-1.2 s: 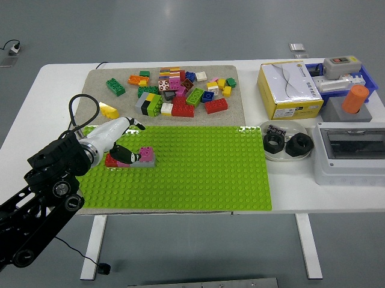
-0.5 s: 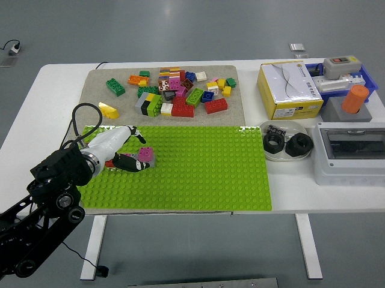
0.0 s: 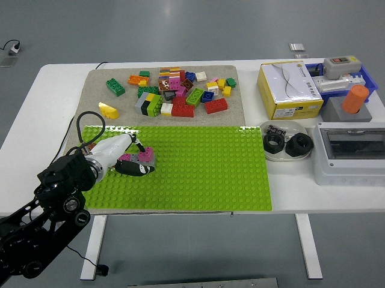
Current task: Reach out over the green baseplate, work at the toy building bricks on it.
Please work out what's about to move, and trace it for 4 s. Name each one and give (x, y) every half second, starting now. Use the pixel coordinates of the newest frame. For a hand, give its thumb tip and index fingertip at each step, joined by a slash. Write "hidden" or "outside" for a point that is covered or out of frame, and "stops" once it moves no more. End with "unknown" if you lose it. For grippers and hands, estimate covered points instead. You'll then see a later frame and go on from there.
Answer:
white and black robot hand: (154, 169)/(144, 152) (156, 172)/(147, 155) (157, 172)/(149, 156) (154, 170)/(146, 155) (135, 147)/(131, 130) (97, 132)/(100, 118) (86, 133)/(91, 119) (91, 136)/(94, 122) (87, 145)/(92, 131)

